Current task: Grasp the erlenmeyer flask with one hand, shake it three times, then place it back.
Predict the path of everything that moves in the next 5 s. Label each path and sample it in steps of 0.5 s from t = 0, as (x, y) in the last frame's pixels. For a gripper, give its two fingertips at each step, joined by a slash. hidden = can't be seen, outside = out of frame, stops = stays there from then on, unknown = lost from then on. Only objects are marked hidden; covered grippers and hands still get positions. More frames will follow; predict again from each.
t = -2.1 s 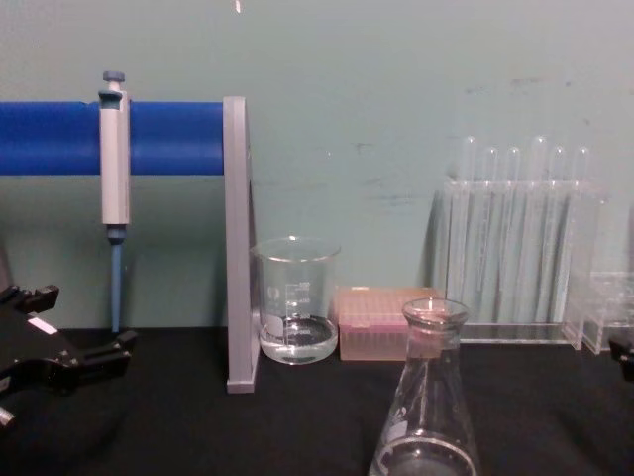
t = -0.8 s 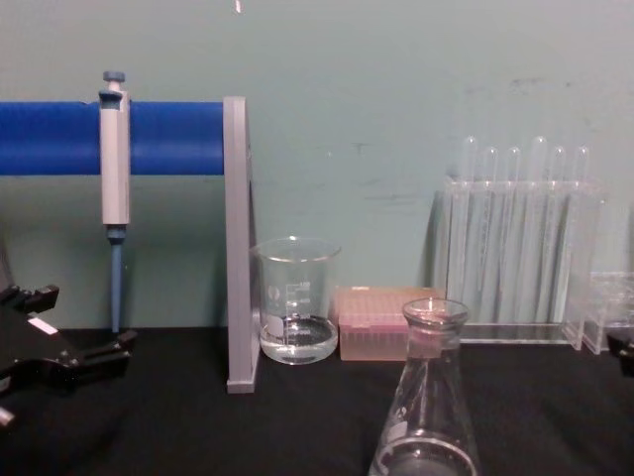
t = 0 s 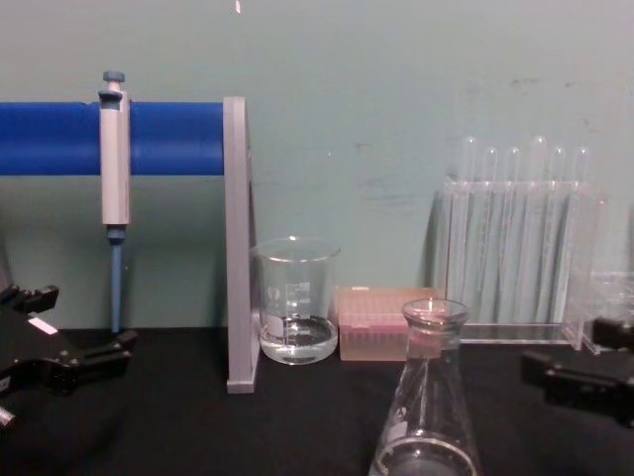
glass erlenmeyer flask: (427, 411) (427, 411) (427, 411) (427, 411) (427, 411) (427, 411) (427, 411) (428, 409) (439, 371) (452, 331) (460, 315)
robot's right gripper: (526, 361)/(595, 326) (462, 383)/(526, 342) (412, 365)/(478, 326) (389, 360)/(455, 322) (377, 358)/(443, 319) (375, 359)/(441, 321) (383, 354)/(432, 325) (394, 347)/(423, 330) (405, 294)/(436, 279) (420, 250)/(452, 237) (430, 226)/(463, 213)

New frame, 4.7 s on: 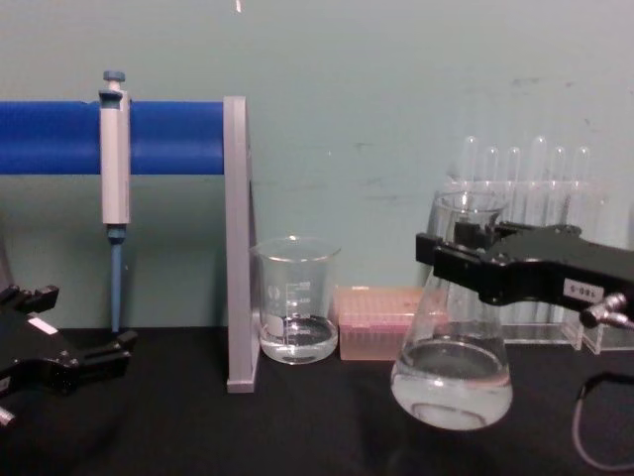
glass erlenmeyer flask: (457, 319) (462, 312) (466, 306) (457, 309) (415, 322) (367, 335) (356, 337) (413, 321) (475, 305) (517, 298) (548, 296)
robot's right gripper: (425, 241)/(457, 228) (430, 223)/(463, 211) (434, 226)/(468, 214) (427, 228)/(460, 215) (383, 237)/(416, 223) (330, 248)/(364, 234) (313, 252)/(347, 237) (373, 238)/(406, 225) (444, 226)/(477, 214) (491, 219)/(525, 208) (519, 220)/(553, 209)

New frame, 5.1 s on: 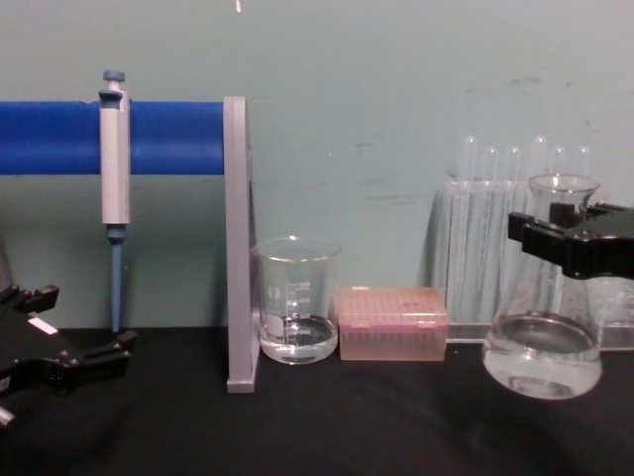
glass erlenmeyer flask: (549, 296) (509, 294) (428, 297) (373, 317) (343, 326) (367, 313) (436, 296) (503, 288) (527, 290) (497, 290) (440, 295)
robot's right gripper: (518, 220)/(553, 209) (479, 216)/(513, 205) (395, 217)/(428, 204) (333, 235)/(366, 220) (297, 242)/(331, 226) (321, 231)/(354, 216) (401, 216)/(434, 204) (475, 211)/(509, 199) (501, 213)/(536, 202) (469, 212)/(503, 200) (398, 211)/(432, 200)

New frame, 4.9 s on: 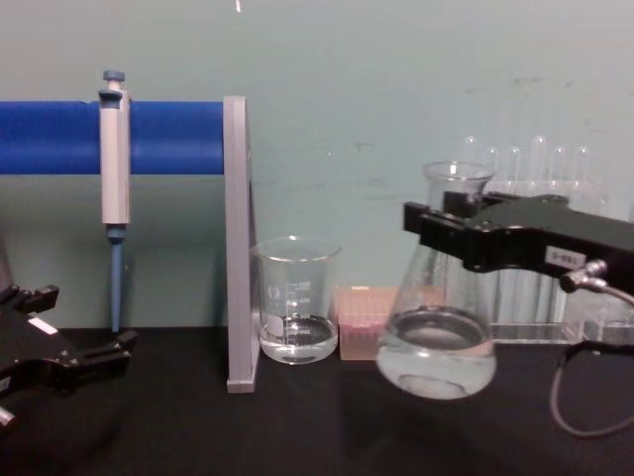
glass erlenmeyer flask: (443, 290) (429, 316) (415, 343) (408, 367) (408, 385) (408, 396) (411, 404) (412, 407) stops
robot's right gripper: (412, 209)/(445, 198) (378, 230)/(411, 217) (376, 262)/(408, 248) (375, 288)/(406, 274) (375, 311)/(406, 296) (372, 324)/(403, 309) (375, 337)/(405, 321) (377, 342)/(408, 326) (370, 344)/(414, 322) (359, 351)/(426, 316) (382, 350)/(449, 314)

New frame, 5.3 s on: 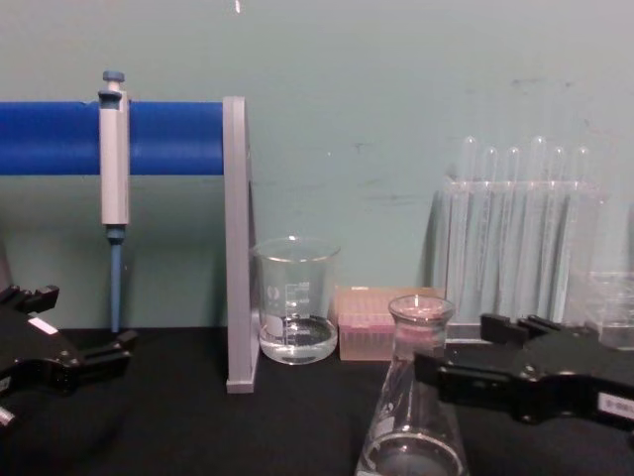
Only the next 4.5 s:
robot's right gripper: (417, 358)/(482, 321) (483, 333)/(554, 304) (515, 328)/(594, 305) stops

